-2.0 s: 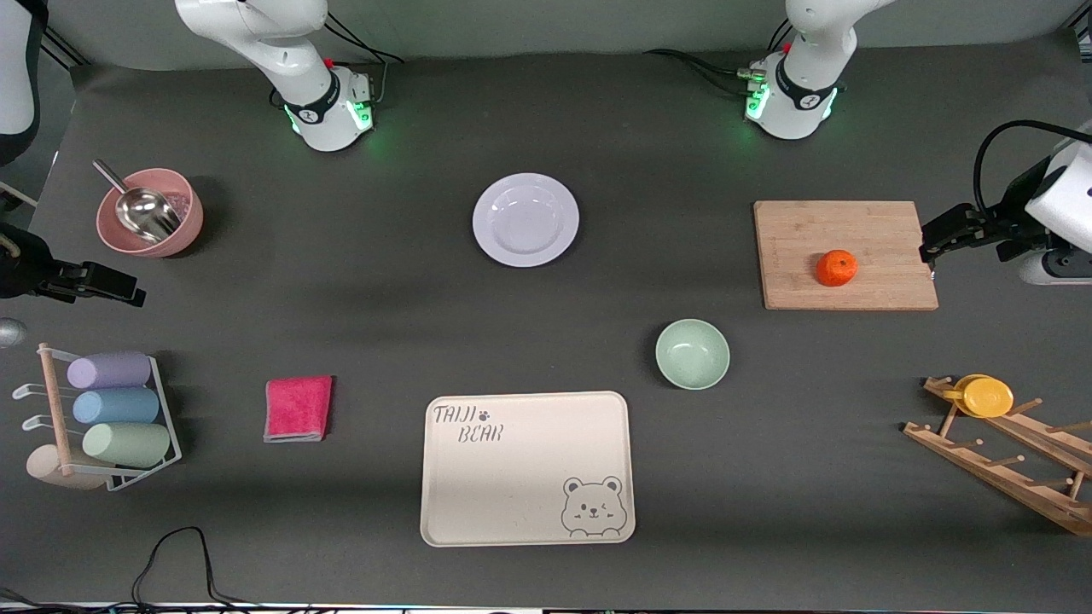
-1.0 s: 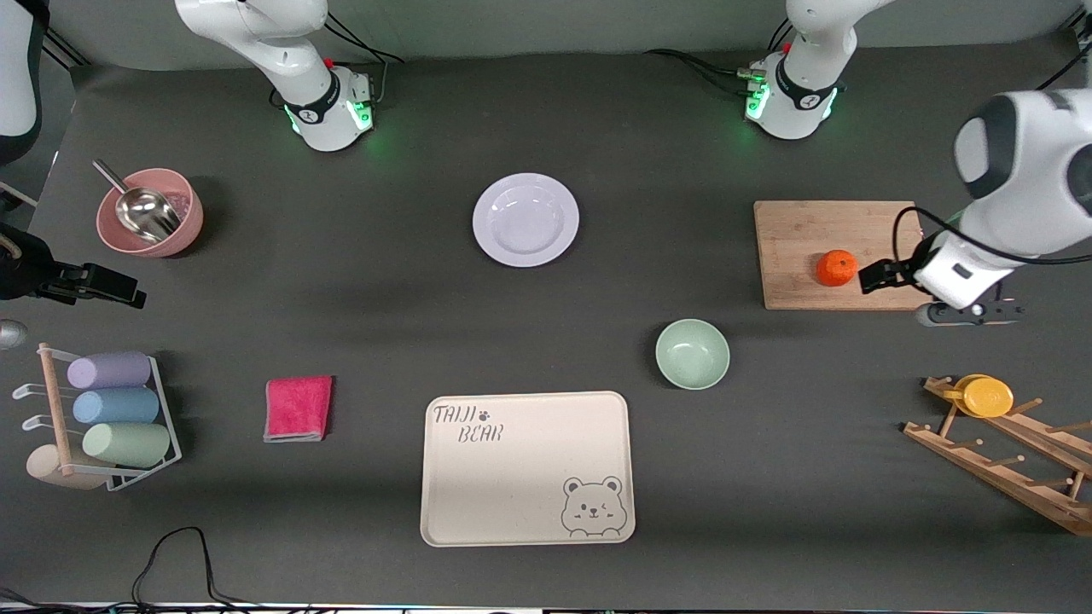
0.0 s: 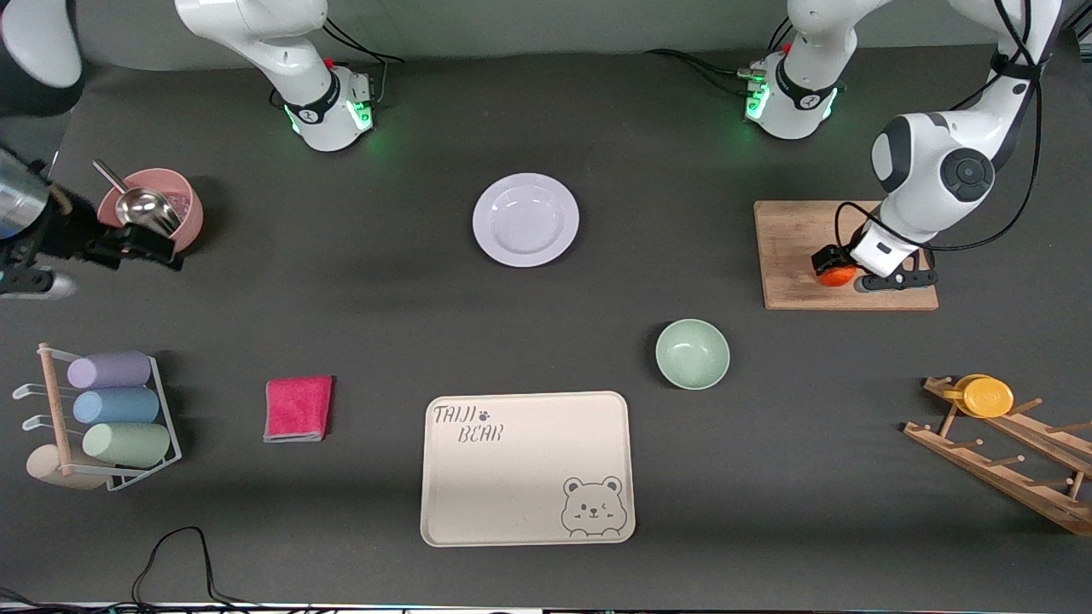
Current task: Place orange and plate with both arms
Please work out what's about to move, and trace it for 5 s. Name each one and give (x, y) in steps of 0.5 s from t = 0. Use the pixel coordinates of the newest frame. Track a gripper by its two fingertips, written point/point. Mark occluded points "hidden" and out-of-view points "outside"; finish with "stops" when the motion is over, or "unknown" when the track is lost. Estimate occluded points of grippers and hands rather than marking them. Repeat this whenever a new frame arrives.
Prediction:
orange: (836, 268) (834, 268) (831, 269) (821, 254) (763, 237) (646, 212) (573, 216) (543, 226) (534, 218) stops
robot's left gripper: (819, 272)/(863, 268) (813, 271)/(854, 267) (816, 271)/(847, 268) (806, 255)/(841, 254) (742, 236)/(780, 234) (623, 209)/(660, 201) (551, 221)/(584, 208) (528, 233)/(556, 219) (517, 223)/(543, 207) (514, 228)/(538, 212) (509, 235)/(544, 213)
robot's right gripper: (120, 265)/(178, 266) (207, 225)/(263, 223) (256, 206)/(308, 200) (306, 210)/(345, 200) (361, 230)/(383, 215) (390, 250)/(402, 234) (409, 245)/(416, 226) (413, 244)/(419, 227) (420, 241)/(423, 232) stops

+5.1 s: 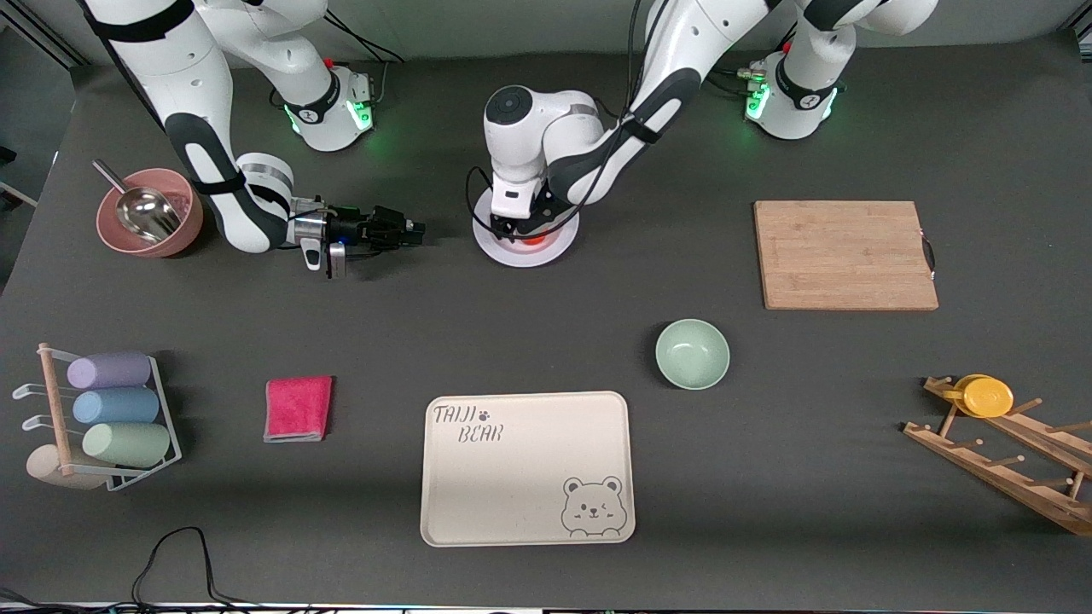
orange: (532, 227) hidden (532, 227) (532, 227) (532, 227) (532, 227) (533, 226) (535, 226) (536, 230) (510, 222) (504, 294)
pale lavender plate: (526, 220) (526, 220) (526, 220) (526, 220) (526, 220) (526, 220) (526, 219) (528, 220) (529, 223) (503, 214) (496, 285)
robot's left gripper: (510, 237)/(545, 215) (559, 265)/(603, 245) (665, 279)/(721, 263) (812, 302)/(879, 295) (934, 278)/(1007, 268) (979, 228)/(1056, 221) (939, 248)/(1012, 247) stops
robot's right gripper: (422, 238)/(425, 229) (424, 241)/(427, 232) (458, 238)/(461, 228) (475, 239)/(477, 229) (475, 240)/(478, 229) (479, 236)/(482, 226) (482, 232)/(483, 227) (484, 229)/(484, 228) (482, 234)/(482, 233) (449, 229)/(448, 228) (430, 251)/(430, 250)

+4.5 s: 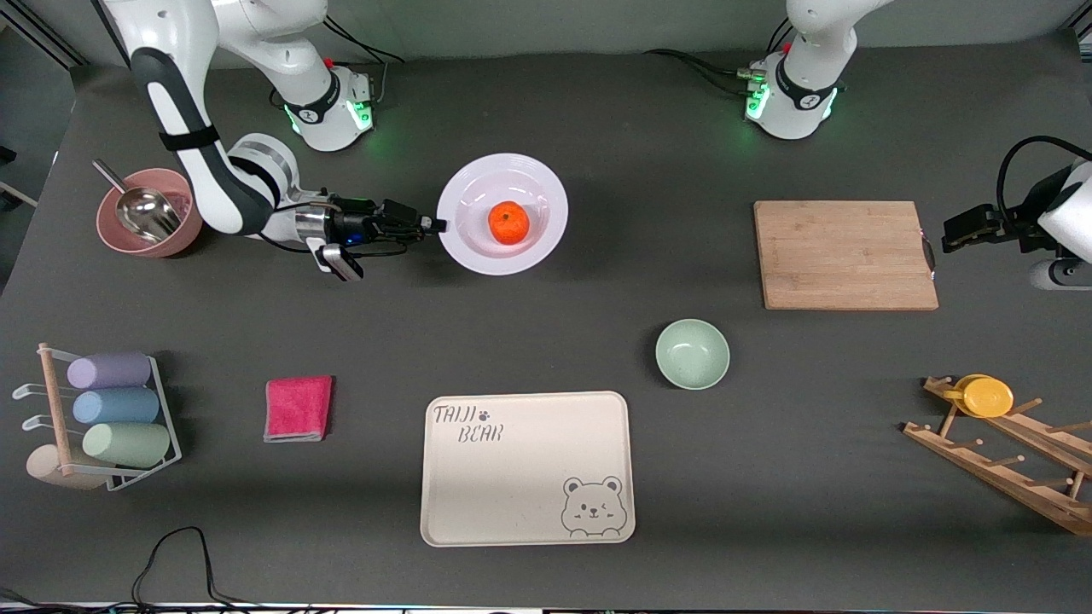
orange: (508, 222) (504, 298) (499, 374) (497, 442) (512, 469) (521, 466) stops
pale lavender plate: (502, 213) (496, 288) (491, 363) (489, 429) (505, 455) (514, 454) (516, 459) stops
robot's right gripper: (448, 228)/(448, 227) (429, 254)/(428, 253) (423, 366)/(423, 365) (425, 446)/(425, 446) (448, 463)/(448, 463) (459, 460)/(460, 460) (462, 467)/(463, 467) (464, 465)/(465, 465) (470, 461)/(470, 461) (468, 463)/(471, 460) (461, 465)/(465, 463)

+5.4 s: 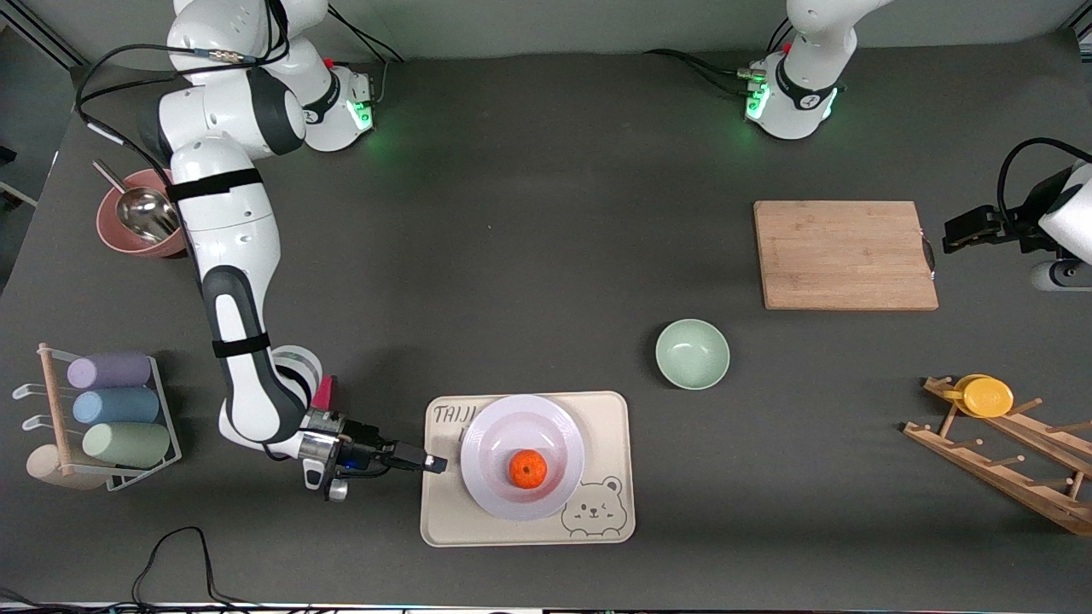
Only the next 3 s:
robot's right gripper: (441, 468)/(445, 466) (394, 456)/(401, 455) (272, 386)/(289, 381) (147, 315)/(187, 305) (88, 277)/(149, 273) (80, 279)/(143, 277) (61, 279)/(127, 279)

